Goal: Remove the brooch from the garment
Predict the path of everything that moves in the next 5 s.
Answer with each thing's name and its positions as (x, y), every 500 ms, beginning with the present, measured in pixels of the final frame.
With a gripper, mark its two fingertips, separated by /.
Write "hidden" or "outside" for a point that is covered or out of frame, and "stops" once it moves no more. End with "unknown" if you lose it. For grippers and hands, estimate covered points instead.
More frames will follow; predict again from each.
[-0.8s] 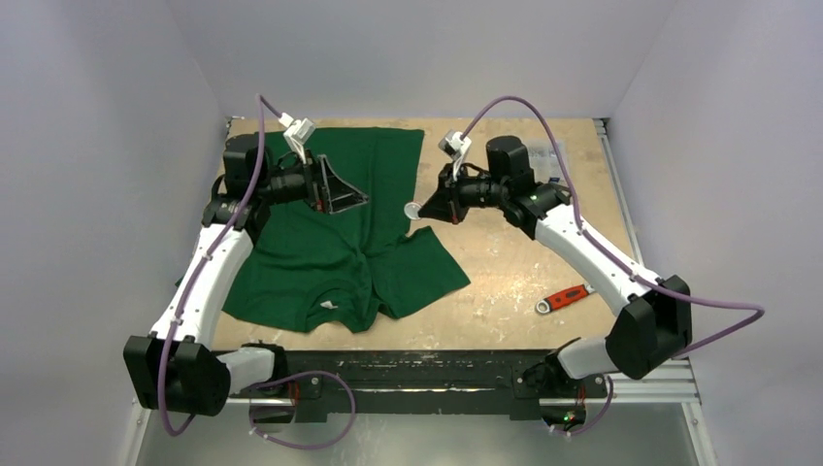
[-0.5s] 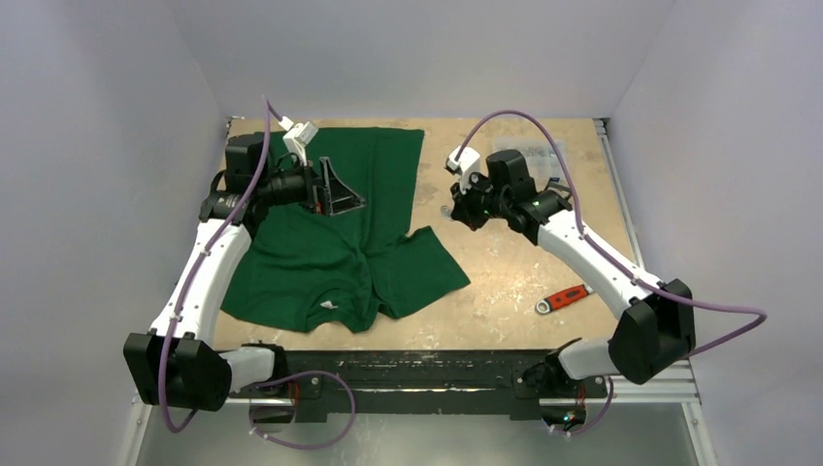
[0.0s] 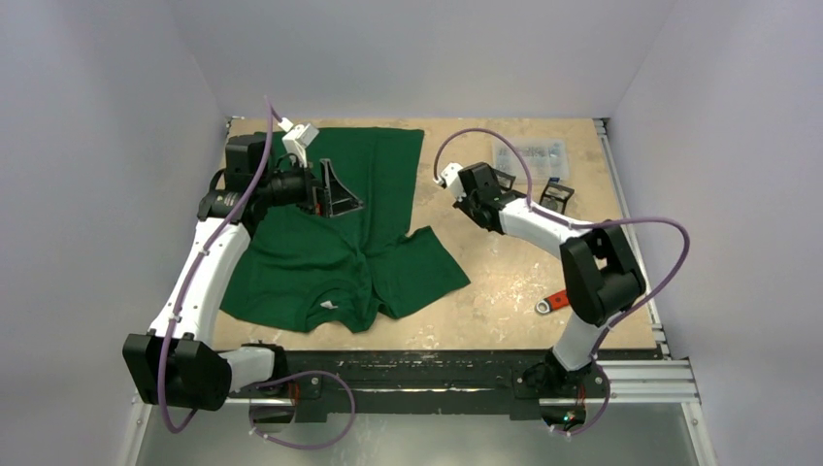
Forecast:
robot's left gripper: (343, 199)/(362, 204) (342, 201)/(362, 205) (342, 202)/(362, 206) (343, 203)/(363, 206) (343, 202)/(363, 206) (344, 202)/(363, 206) (344, 204)/(363, 207) (306, 201)/(332, 209) (240, 218)/(272, 236) (225, 229)/(252, 250) (212, 244)/(239, 266)
robot's right gripper: (485, 211)/(485, 211) (490, 193)/(490, 193) (495, 187)/(495, 187) (497, 188)/(497, 188) (499, 187)/(500, 187) (496, 198)/(499, 192) (489, 199)/(500, 181) (465, 199)/(477, 180) (414, 241)/(420, 226) (419, 258)/(424, 247) (439, 278)/(445, 267)

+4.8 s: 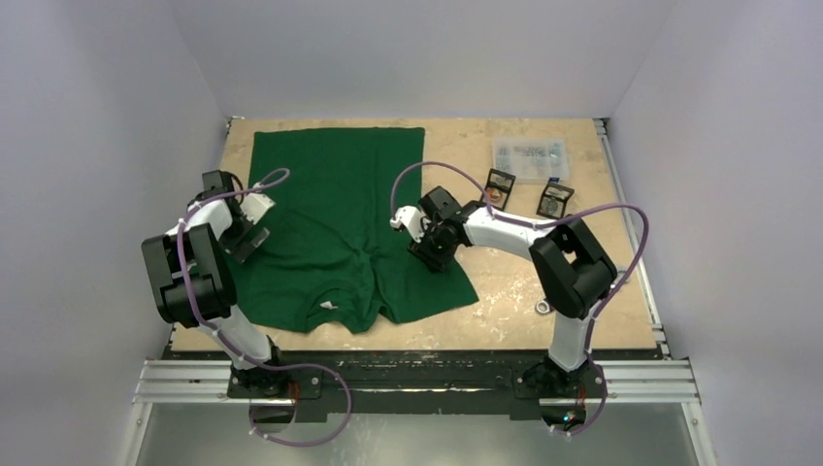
robot's left gripper: (213, 240)/(241, 261) (195, 251)/(223, 273) (205, 253)/(234, 274) (233, 221)/(262, 241) (237, 217)/(266, 232) (235, 206)/(263, 222) (238, 185)/(269, 199) (244, 186)/(272, 203) (240, 173)/(266, 192) (242, 165)/(269, 182) (226, 137)/(264, 151)
robot's right gripper: (432, 271)/(437, 260) (444, 277)/(450, 265) (448, 274)/(456, 258) (409, 223)/(418, 209) (411, 210)/(421, 198) (413, 206)/(423, 193) (401, 176)/(412, 165) (412, 173)/(418, 167) (413, 166)/(419, 159) (408, 165)/(423, 149) (403, 136)/(429, 108)

